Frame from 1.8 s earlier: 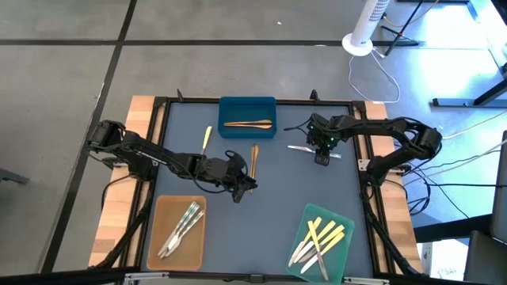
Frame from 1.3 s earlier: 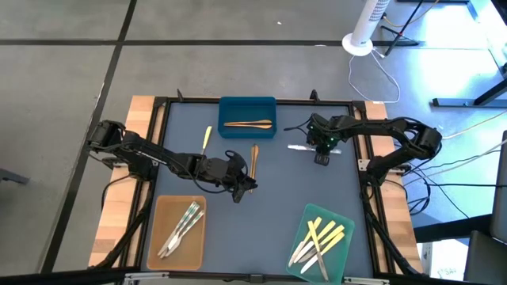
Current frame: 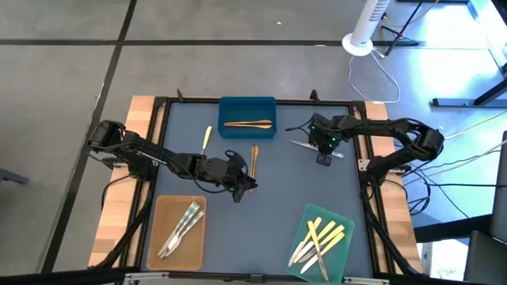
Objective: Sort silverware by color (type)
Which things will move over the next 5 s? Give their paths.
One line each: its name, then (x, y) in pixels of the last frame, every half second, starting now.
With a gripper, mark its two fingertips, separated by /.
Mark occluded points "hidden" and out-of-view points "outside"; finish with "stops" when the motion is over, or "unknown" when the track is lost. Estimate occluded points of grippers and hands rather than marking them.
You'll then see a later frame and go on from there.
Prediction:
silver knife: (317, 148) (318, 144) (316, 143) (303, 156) (296, 184) (281, 202) (272, 211) (265, 218) (263, 223) (262, 227) (263, 229)
robot's left gripper: (256, 182)/(257, 185) (256, 180)/(258, 184) (256, 180)/(258, 184) (256, 183)/(257, 187) (257, 184)/(258, 188) (257, 183)/(259, 186) (256, 188)/(258, 189) (255, 197)/(257, 197) (263, 202)/(265, 201) (267, 205)/(269, 203) (264, 210)/(267, 208)
robot's right gripper: (321, 150)/(321, 150) (322, 146)/(322, 146) (320, 143)/(320, 143) (309, 156)/(309, 156) (300, 180)/(300, 180) (285, 199)/(285, 199) (267, 208)/(267, 208) (265, 214)/(265, 214) (265, 217)/(265, 217) (265, 221)/(264, 221) (266, 224)/(266, 224)

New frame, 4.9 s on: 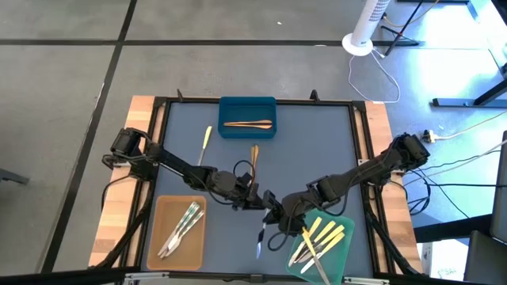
silver knife: (263, 229) (261, 231) (259, 232) (260, 234) (259, 234) (258, 235) (256, 235) (258, 224) (259, 214) (234, 221) (198, 228)
robot's left gripper: (265, 208)/(267, 207) (264, 210)/(267, 208) (265, 210)/(267, 208) (264, 211)/(266, 210) (265, 210)/(266, 209) (265, 211)/(266, 210) (265, 210)/(266, 210) (268, 201)/(268, 201) (270, 189)/(270, 189) (251, 195)/(251, 196) (222, 210)/(223, 211)

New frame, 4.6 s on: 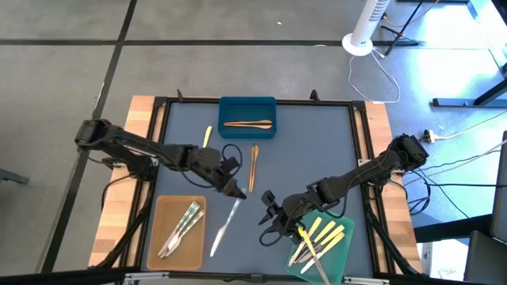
silver knife: (227, 222) (190, 229) (180, 230) stops
robot's left gripper: (245, 198)/(246, 198) (214, 213)/(215, 214) (197, 209)/(198, 210) (195, 206)/(197, 207) (195, 206)/(196, 207) (195, 206)/(196, 207) (193, 204)/(197, 209) (192, 205)/(197, 210) (189, 214)/(194, 219) (194, 220)/(199, 224) (214, 204)/(218, 209)
robot's right gripper: (264, 231)/(259, 224) (264, 231)/(259, 224) (264, 231)/(259, 224) (264, 231)/(259, 224) (264, 231)/(259, 224) (264, 231)/(259, 224) (264, 231)/(259, 224) (264, 231)/(259, 224) (265, 230)/(260, 224) (275, 219)/(270, 212) (287, 207)/(283, 200)

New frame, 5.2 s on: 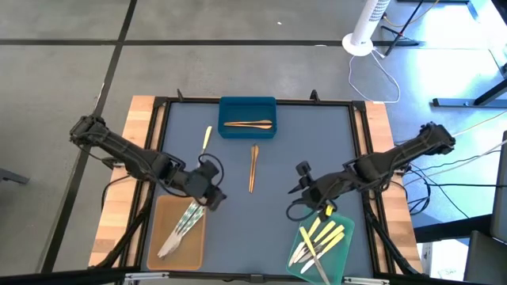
robot's left gripper: (221, 193)/(226, 198) (238, 164)/(243, 167) (253, 170)/(258, 173) (258, 169)/(264, 174) (256, 175)/(262, 180) (250, 166)/(256, 170) (246, 167)/(252, 171) (248, 169)/(254, 173) (248, 170)/(254, 174) (245, 170)/(251, 175) (242, 171)/(248, 175)

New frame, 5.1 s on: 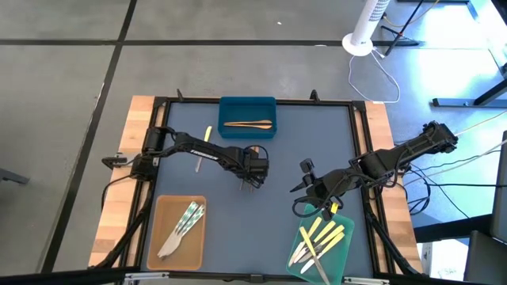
wooden knife: (249, 168) (248, 168) (248, 168) (246, 168) (244, 168) (244, 168) (243, 165) (243, 154) (247, 134) (248, 117) (248, 114)
robot's left gripper: (242, 172)/(248, 175) (244, 172)/(246, 173) (245, 172)/(245, 172) (243, 171)/(243, 172) (239, 172)/(239, 172) (238, 171)/(239, 171) (239, 170)/(239, 170) (239, 158)/(240, 158) (242, 137)/(242, 138) (243, 120)/(244, 121) (243, 117)/(243, 118)

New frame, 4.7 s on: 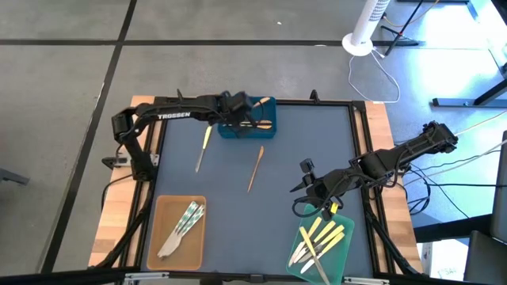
wooden knife: (247, 112) (248, 116) (249, 121) (249, 124) (249, 127) stops
robot's left gripper: (242, 115)/(242, 116) (244, 118)/(244, 119) (244, 124)/(245, 124) (243, 124)/(244, 125) (243, 122)/(245, 125) (243, 121)/(245, 126) (246, 119)/(249, 124) (247, 120)/(249, 125) (247, 120)/(249, 125) (247, 120)/(249, 125) (250, 114)/(253, 119)

